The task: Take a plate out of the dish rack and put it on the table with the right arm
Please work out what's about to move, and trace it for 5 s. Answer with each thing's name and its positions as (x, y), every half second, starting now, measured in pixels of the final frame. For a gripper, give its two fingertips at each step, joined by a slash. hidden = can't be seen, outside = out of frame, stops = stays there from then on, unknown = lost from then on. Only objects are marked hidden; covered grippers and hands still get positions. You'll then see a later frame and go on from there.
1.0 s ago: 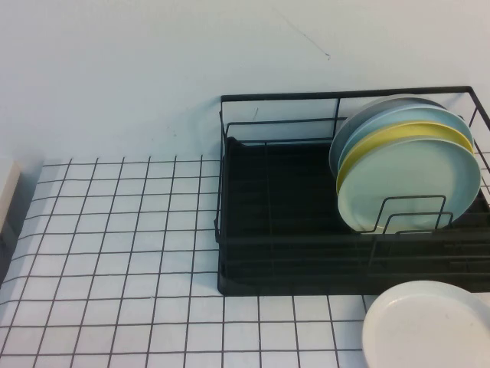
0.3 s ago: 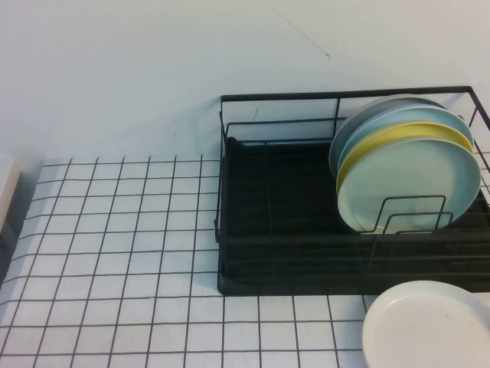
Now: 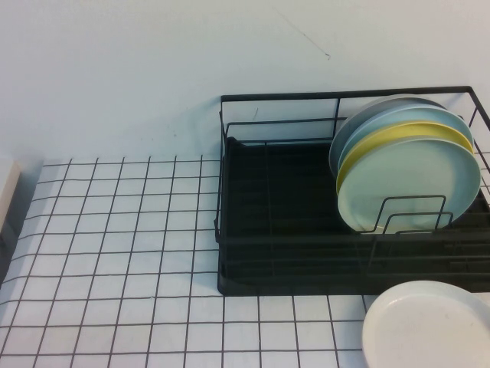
pale green plate: (409, 186) (409, 186) (409, 186) (409, 186) (409, 186) (409, 186) (409, 186) (409, 186) (408, 187) (412, 162) (435, 141)
robot gripper: outside outside outside outside outside outside (459, 177)/(469, 157) (450, 165)/(458, 149) (445, 163)/(451, 154) (456, 129)/(459, 122) outside

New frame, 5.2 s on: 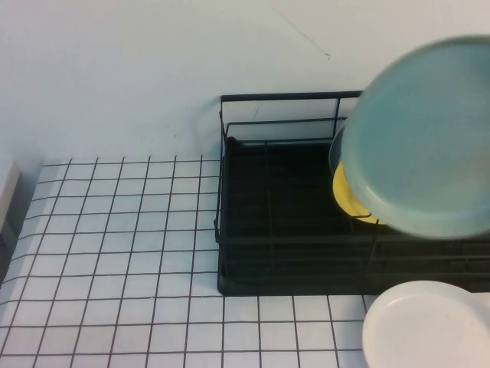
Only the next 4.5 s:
pale green plate: (447, 137) (475, 310) (441, 325) (436, 333) stops

